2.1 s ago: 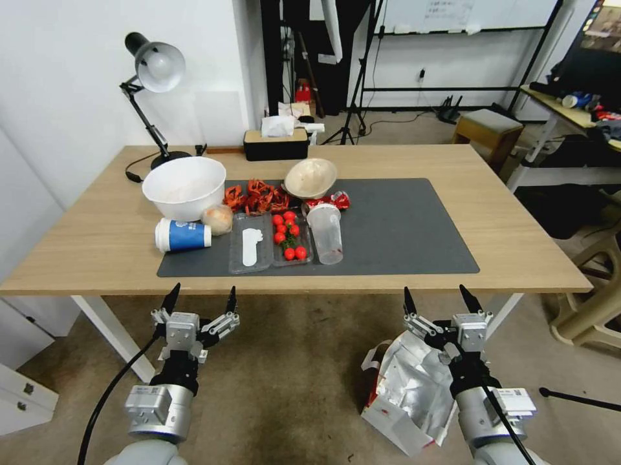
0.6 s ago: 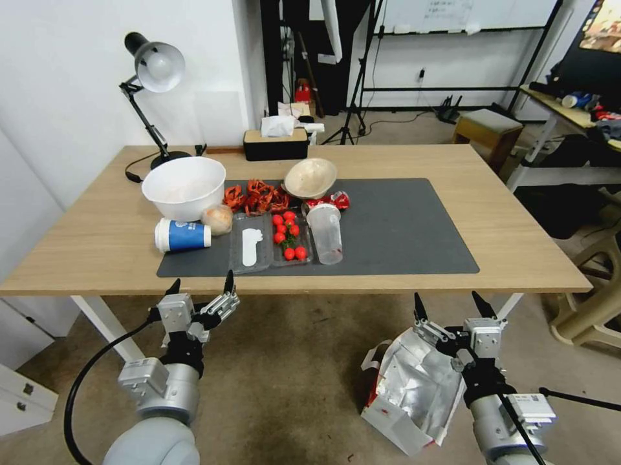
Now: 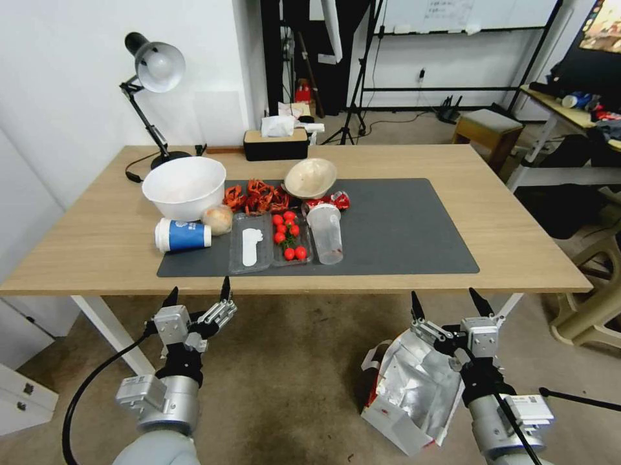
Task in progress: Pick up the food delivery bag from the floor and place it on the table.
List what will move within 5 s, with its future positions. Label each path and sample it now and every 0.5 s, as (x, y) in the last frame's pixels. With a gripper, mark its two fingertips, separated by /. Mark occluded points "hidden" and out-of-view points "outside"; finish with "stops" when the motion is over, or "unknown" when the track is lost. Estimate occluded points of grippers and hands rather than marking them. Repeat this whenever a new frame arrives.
red and white delivery bag: (412, 390) (413, 390) (414, 389) (415, 387) (416, 385) (417, 383) (418, 381) (419, 378) (421, 376) (423, 374) (427, 371)

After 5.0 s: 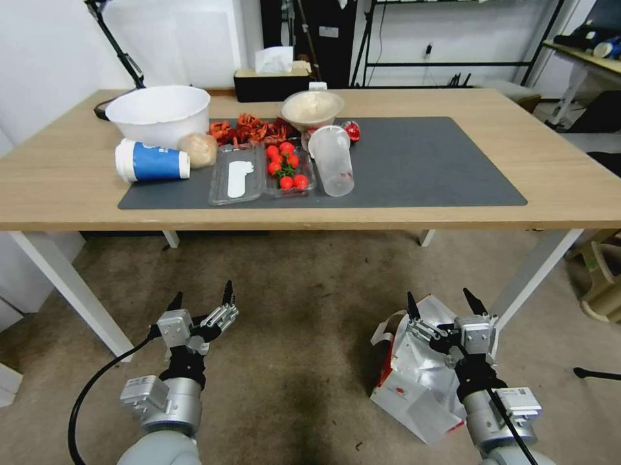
red and white delivery bag: (427, 371) (430, 368) (434, 364) (436, 362) (440, 359) (444, 356) (448, 352) (451, 349) stops

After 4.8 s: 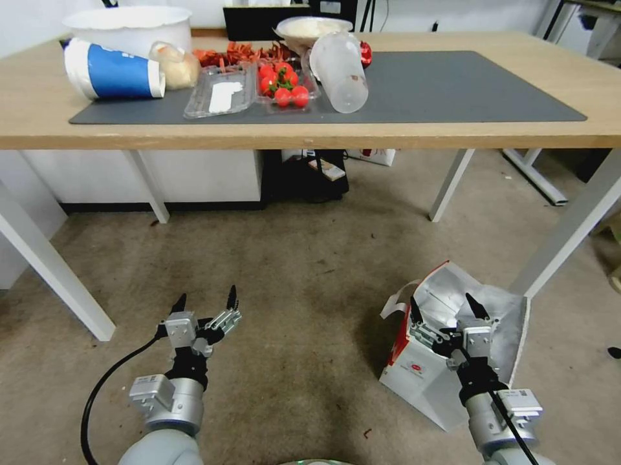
red and white delivery bag: (454, 346) (454, 346) (454, 346) (454, 346) (454, 346) (454, 346) (454, 346) (445, 339) (433, 330) (421, 336) (412, 354)
robot's right gripper: (466, 295)/(413, 298) (518, 298)/(460, 296) (563, 325)/(499, 321) (574, 355)/(509, 349) (555, 377)/(496, 369) (542, 370)/(486, 363) (536, 371)/(485, 365) (516, 373)/(495, 371) (505, 364)/(504, 364) (468, 310)/(467, 310) (436, 293)/(436, 294)

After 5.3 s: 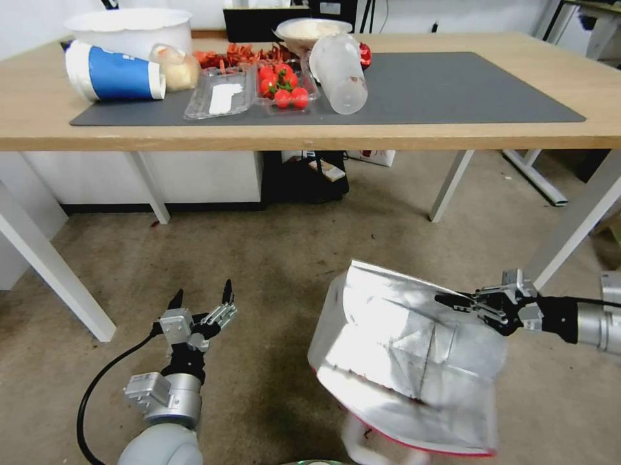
red and white delivery bag: (408, 358) (422, 363) (415, 365) (410, 370) (408, 377) (407, 380) (402, 384) stops
robot's right gripper: (438, 299)/(438, 300) (448, 293)/(448, 293) (443, 293)/(443, 293) (441, 298)/(441, 298) (436, 306)/(436, 306) (434, 307)/(434, 308) (431, 313)/(431, 314) stops

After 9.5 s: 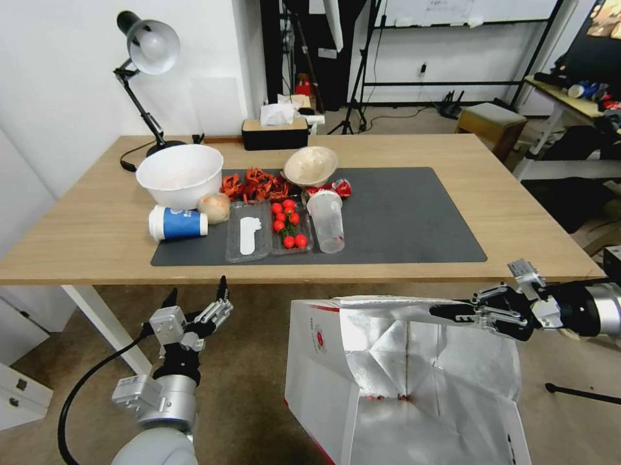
red and white delivery bag: (405, 384) (404, 355) (403, 327) (395, 241) (386, 140) (461, 108) (485, 134) (465, 141) (456, 152) (463, 138) (462, 140)
robot's right gripper: (434, 312)/(434, 313) (436, 310)/(436, 310) (447, 274)/(447, 274) (454, 179)/(454, 179) (479, 78)/(479, 78) (540, 66)/(540, 65) (552, 105)/(552, 105) (526, 119)/(526, 119) (513, 124)/(513, 124) (527, 104)/(527, 104) (520, 131)/(520, 131)

